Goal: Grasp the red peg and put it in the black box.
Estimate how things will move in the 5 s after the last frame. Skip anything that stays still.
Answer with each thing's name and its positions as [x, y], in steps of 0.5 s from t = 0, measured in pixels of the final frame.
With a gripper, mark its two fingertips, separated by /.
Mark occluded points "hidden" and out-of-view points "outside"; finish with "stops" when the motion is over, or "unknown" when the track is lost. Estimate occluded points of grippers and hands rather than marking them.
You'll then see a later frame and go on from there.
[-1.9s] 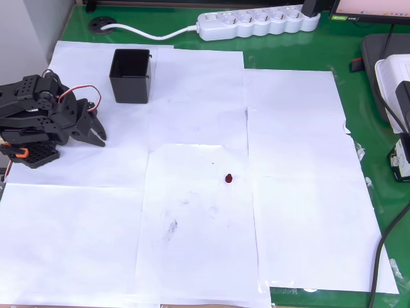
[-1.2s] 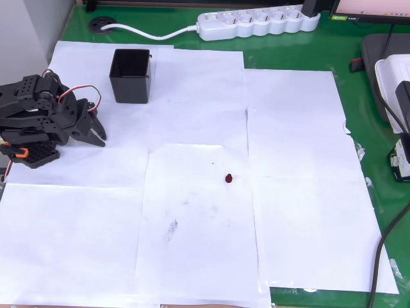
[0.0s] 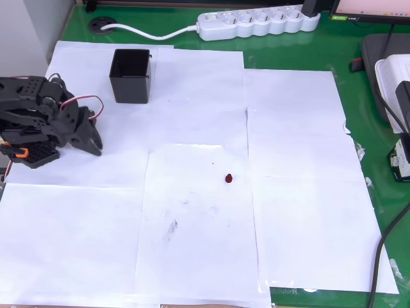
black robot gripper: [101, 155]/[102, 149] [140, 148]/[141, 142] [148, 162]/[150, 155] [167, 174]/[169, 168] [187, 186]/[192, 169] [199, 193]/[202, 158] [212, 187]/[209, 142] [224, 180]/[217, 137] [227, 178]/[219, 135] [231, 179]/[223, 135] [233, 183]/[226, 139]

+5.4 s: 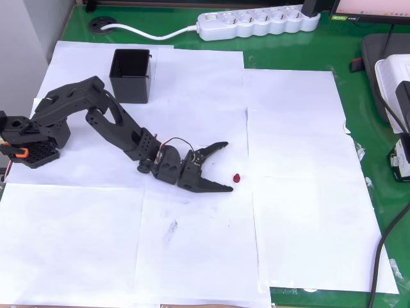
red peg: [236, 178] [236, 178] [237, 177] [237, 177] [244, 144] [253, 102] hidden [134, 56] hidden hidden hidden
black robot gripper: [233, 189]/[227, 143] [235, 190]/[231, 144] [239, 184]/[233, 140] [240, 182]/[240, 165] [247, 149]/[248, 138] [255, 108]/[256, 97] outside [134, 64]/[133, 53] [130, 64]/[129, 51] [126, 61]/[125, 49] [118, 103]/[117, 94]

